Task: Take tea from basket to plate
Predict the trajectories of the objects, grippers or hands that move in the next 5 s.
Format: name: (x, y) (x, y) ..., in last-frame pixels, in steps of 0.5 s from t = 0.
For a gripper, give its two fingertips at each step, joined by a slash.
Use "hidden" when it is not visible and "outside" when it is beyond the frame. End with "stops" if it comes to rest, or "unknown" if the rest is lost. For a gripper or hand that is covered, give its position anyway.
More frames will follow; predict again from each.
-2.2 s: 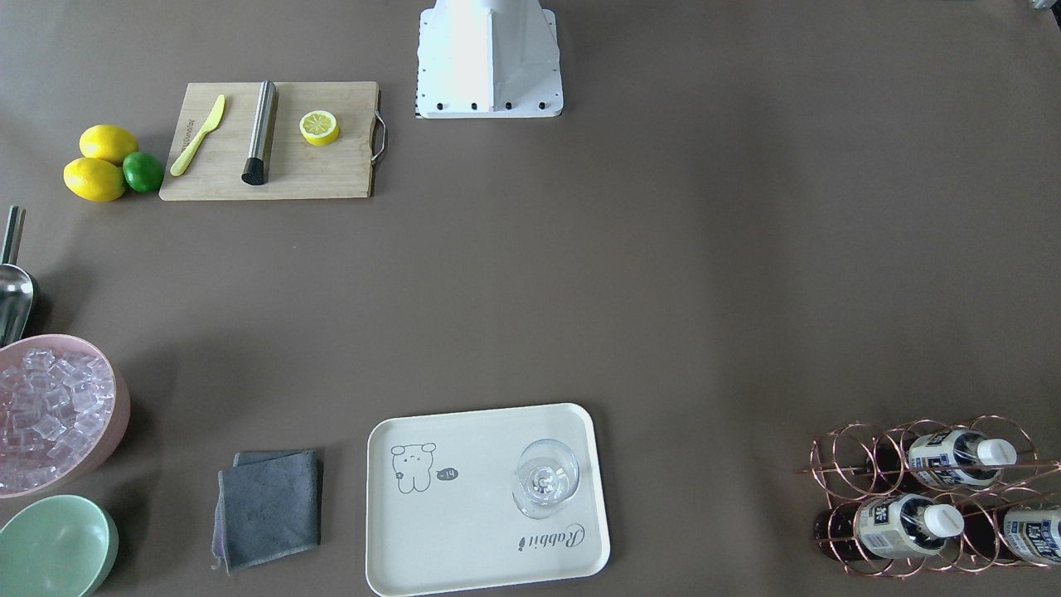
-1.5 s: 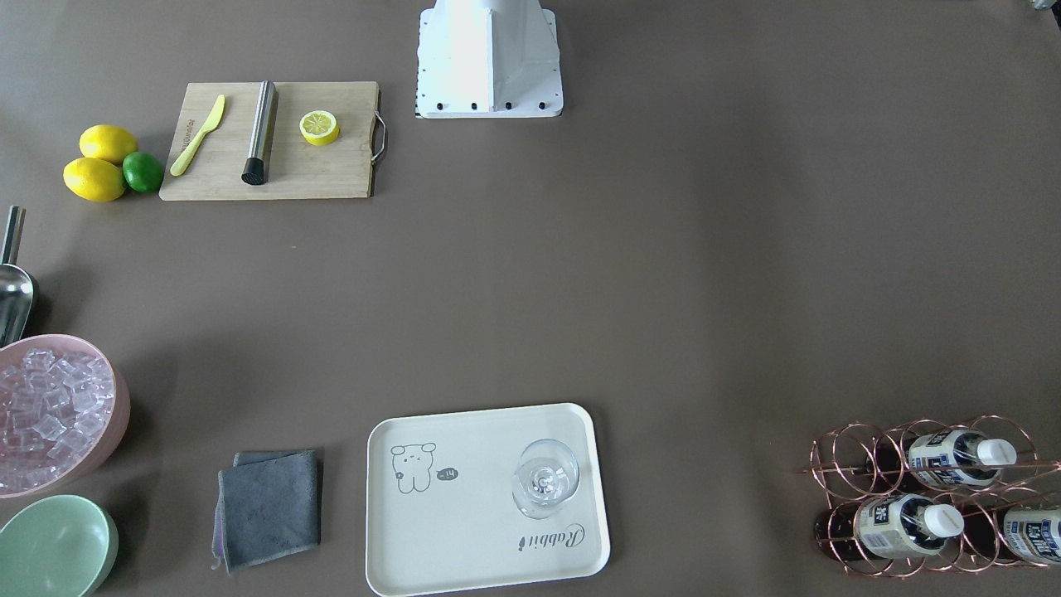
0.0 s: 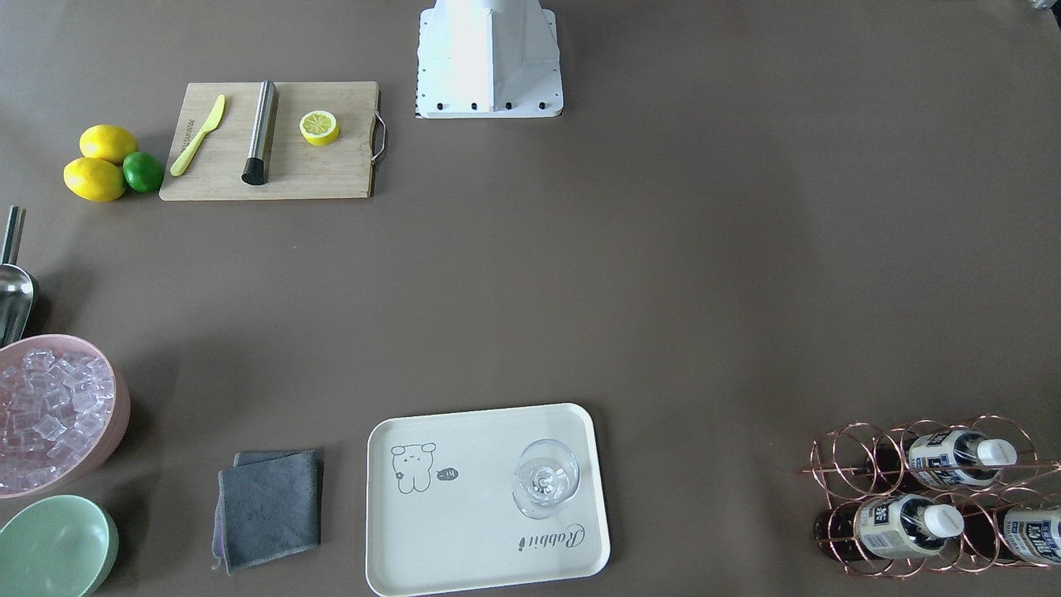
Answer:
copper wire basket: (938, 496) (938, 496) (938, 496) (938, 496) (938, 496) (938, 496) (938, 494) (938, 493) (892, 441) (829, 372) (766, 302)
tea bottle with white cap: (887, 527) (887, 527) (887, 527) (887, 527) (887, 527) (887, 527) (889, 527) (890, 527) (844, 478) (781, 411) (718, 344)
tea bottle with white cap: (943, 458) (943, 458) (943, 458) (943, 458) (943, 458) (943, 457) (943, 456) (942, 455) (896, 403) (835, 332) (772, 263)
tea bottle with white cap: (1026, 532) (1026, 532) (1026, 532) (1026, 532) (1026, 532) (1026, 532) (1026, 528) (1026, 525) (983, 471) (925, 398) (865, 326)

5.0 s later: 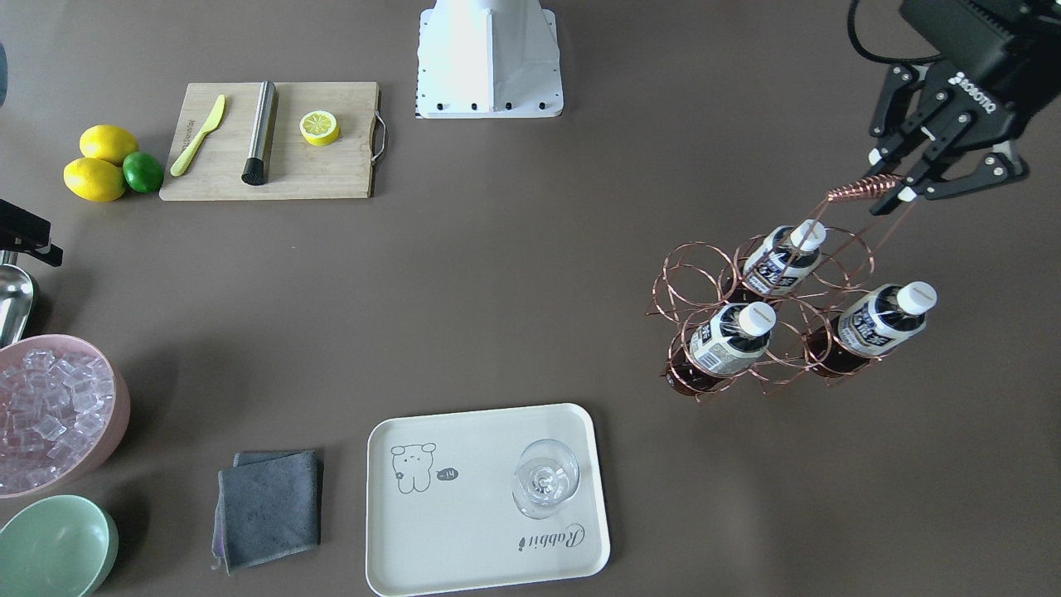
copper wire basket: (769, 305) (692, 247) (619, 214) (553, 222) (486, 230) (466, 223) (466, 210) (466, 197) stops
tea bottle with white cap: (721, 347) (643, 288) (567, 253) (494, 255) (422, 258) (400, 250) (401, 237) stops
tea bottle with white cap: (776, 265) (703, 212) (630, 182) (557, 190) (485, 198) (464, 193) (466, 182) (467, 171) stops
tea bottle with white cap: (869, 328) (782, 279) (702, 249) (631, 249) (560, 249) (537, 243) (535, 234) (532, 226) stops
left gripper: (60, 264)/(61, 250) (75, 269)/(78, 256) (88, 272)/(91, 259) (97, 273)/(101, 260) (107, 273)/(110, 260) (146, 277)/(150, 264) (198, 282)/(203, 269) (251, 287)/(256, 273) (338, 257)/(344, 243) (415, 229)/(421, 214) (417, 217)/(423, 200)
right gripper: (872, 172)/(880, 209) (800, 143)/(808, 178) (716, 120)/(723, 153) (611, 108)/(616, 136) (506, 96)/(510, 120) (476, 98)/(479, 120) (478, 106)/(482, 129) stops

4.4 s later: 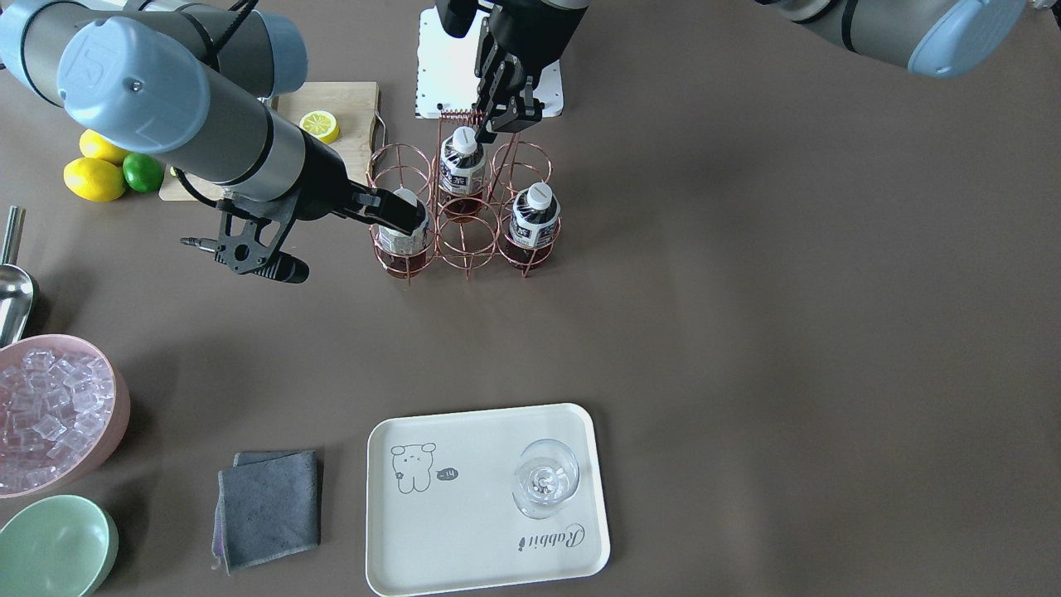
copper wire basket: (464, 201) (464, 201) (464, 201) (464, 201) (465, 201) (466, 201) (484, 214) (514, 235) (603, 261) (712, 289) (821, 317)
tea bottle with white cap: (401, 229) (402, 230) (403, 230) (403, 231) (396, 225) (382, 215) (369, 271) (358, 369) (369, 412) (389, 435) (408, 458)
tea bottle with white cap: (462, 172) (462, 172) (462, 172) (462, 172) (462, 172) (462, 172) (482, 184) (514, 202) (604, 224) (715, 247) (826, 270)
tea bottle with white cap: (532, 224) (532, 224) (532, 224) (532, 224) (533, 224) (533, 224) (557, 235) (595, 252) (690, 274) (805, 298) (919, 321)
left gripper: (414, 231)/(421, 216) (416, 219)/(422, 202) (419, 207)/(424, 188) (419, 201)/(423, 183) (408, 191)/(413, 176) (387, 173)/(394, 159) (370, 240)/(379, 221) (354, 360)/(366, 332) (368, 405)/(378, 377) (392, 423)/(399, 399) (416, 440)/(420, 420)
right gripper: (481, 114)/(484, 138) (481, 114)/(484, 137) (481, 113)/(484, 136) (480, 111)/(483, 135) (480, 109)/(483, 134) (480, 109)/(484, 133) (508, 104)/(513, 129) (552, 95)/(560, 123) (673, 120)/(684, 149) (820, 156)/(836, 186) (968, 193)/(987, 224)

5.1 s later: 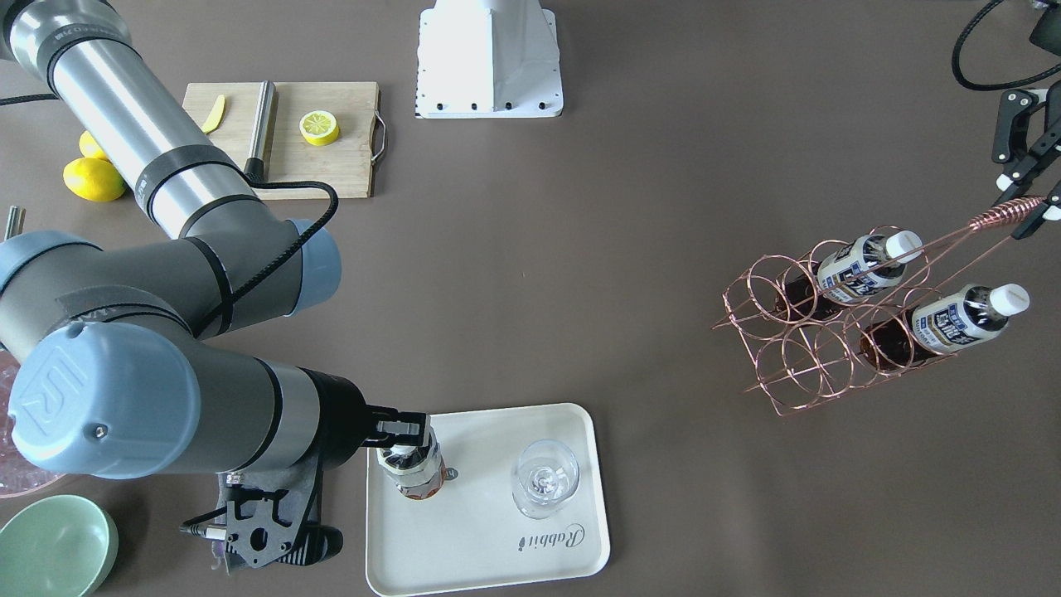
copper wire basket: (846, 323) (883, 383) (921, 442) (935, 473) (945, 498) stops
tea bottle with white cap: (850, 275) (891, 337) (932, 399) (947, 430) (958, 457) (954, 458) stops
tea bottle with white cap: (945, 327) (980, 400) (1014, 473) (1026, 508) (1034, 536) (1032, 533) (1030, 529) stops
left gripper: (421, 444)/(424, 425) (426, 447)/(430, 425) (432, 449)/(435, 426) (412, 431)/(416, 409) (387, 410)/(392, 389) (259, 350)/(263, 332) (126, 287)/(130, 273) (30, 242)/(33, 231) outside outside outside
right gripper: (1001, 201)/(1021, 232) outside outside outside outside outside outside outside outside (990, 257)/(1005, 231) outside

